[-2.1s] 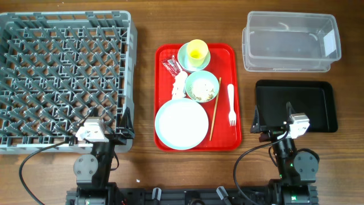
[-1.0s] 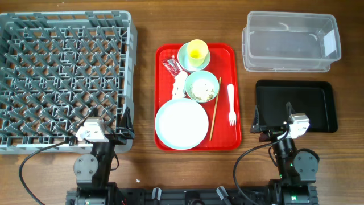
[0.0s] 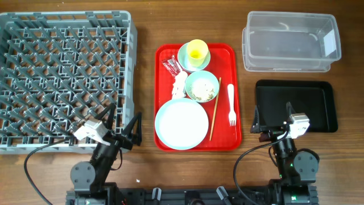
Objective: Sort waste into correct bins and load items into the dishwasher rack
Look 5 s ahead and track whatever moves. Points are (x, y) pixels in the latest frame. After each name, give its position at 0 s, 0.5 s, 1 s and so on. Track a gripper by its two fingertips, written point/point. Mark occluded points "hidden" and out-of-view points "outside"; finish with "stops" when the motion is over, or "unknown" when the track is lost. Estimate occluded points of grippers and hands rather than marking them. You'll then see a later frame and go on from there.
robot's left gripper: (114, 103)/(138, 111) (120, 102)/(141, 118) (123, 83)/(147, 82) (162, 70)/(192, 73) (195, 65)/(224, 73) (202, 71)/(227, 78) (212, 81)/(224, 85) (213, 86)/(224, 89) (211, 89)/(221, 92) stops

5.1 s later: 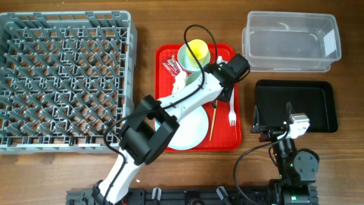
robot's left gripper: (210, 89)/(221, 93) (204, 70)/(218, 72) (176, 62)/(194, 59) (129, 48)/(155, 35) (63, 67)/(82, 42) (59, 69)/(77, 43) stops
robot's right gripper: (257, 105)/(286, 103) (257, 105)/(286, 103) (257, 105)/(286, 103) (257, 105)/(286, 103) (258, 104)/(284, 101) (275, 86)/(281, 81) (189, 62)/(218, 57) (178, 83)/(199, 82) (182, 92)/(194, 90) (185, 91)/(191, 89) (190, 92)/(190, 92)

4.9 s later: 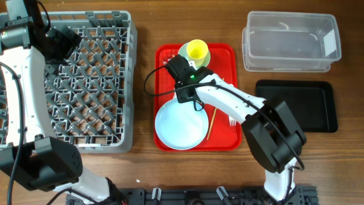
light green bowl: (205, 87) (213, 85) (244, 86) (274, 86) (295, 86) (299, 86) (304, 86) (280, 83) (212, 78) (144, 73) (143, 66)
robot's left gripper: (59, 68)/(77, 43) (59, 68)/(77, 43) (59, 68)/(77, 43) (59, 68)/(77, 43) (59, 68)/(77, 43) (59, 68)/(77, 43) (59, 68)/(77, 43) (59, 68)/(77, 43) (59, 69)/(77, 43) (56, 61)/(74, 35) (67, 82)/(86, 56)
robot's right gripper: (190, 92)/(190, 92) (196, 88)/(197, 88) (254, 60)/(255, 60) (292, 74)/(292, 74) (303, 73)/(303, 73) (321, 73)/(321, 73) (322, 72)/(321, 72) (318, 75)/(318, 76) (226, 37)/(226, 37) (137, 57)/(138, 57) (142, 64)/(142, 64)

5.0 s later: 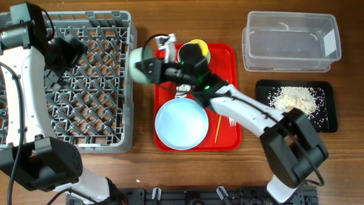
light green bowl: (140, 65) (179, 74) (153, 81) (111, 87) (112, 89) stops
robot's left gripper: (67, 81)/(86, 55) (115, 64)/(140, 50) (67, 73)/(87, 48) (41, 97)/(58, 68) (40, 98)/(57, 68) (45, 94)/(63, 66) (80, 93)/(112, 77) (94, 90)/(125, 82) (103, 88)/(129, 86) (107, 92)/(126, 91) (108, 92)/(122, 91)
robot's right gripper: (137, 65)/(137, 65) (181, 71)/(181, 71) (156, 58)/(157, 58) (103, 98)/(103, 98) (98, 102)/(102, 99) (106, 73)/(122, 67) (202, 22)/(222, 31) (255, 26)/(272, 45) (262, 26)/(280, 46) stops

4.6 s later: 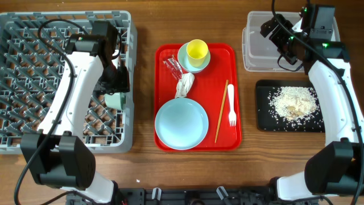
light green bowl: (115, 91) (114, 91) (104, 86) (80, 75) (75, 69) (73, 73) (72, 76) (77, 74) (86, 70) (88, 68) (88, 68)
robot's left gripper: (108, 92)/(125, 91) (108, 92)/(122, 91) (91, 84)/(104, 80) (56, 69)/(69, 63) (44, 61)/(69, 51) (74, 67)/(92, 60) (85, 72)/(93, 70) (89, 70)/(89, 70) (67, 48)/(67, 48) (68, 66)/(68, 66) (71, 72)/(71, 72)

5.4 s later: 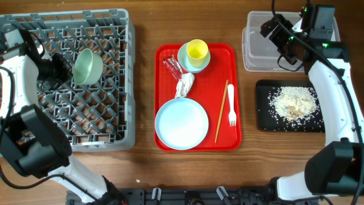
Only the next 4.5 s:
light green bowl: (88, 67) (90, 66) (89, 67) (89, 68) (89, 70) (97, 60) (99, 58) (99, 58) (90, 57) (75, 54)
robot's left gripper: (72, 76)/(72, 76) (60, 68)/(60, 68) (100, 70)/(111, 64) (103, 70)/(111, 66) (106, 63)/(106, 63) (87, 41)/(87, 41) (64, 67)/(73, 55) (86, 72)/(94, 64) (91, 70)/(91, 70) (56, 65)/(56, 65)

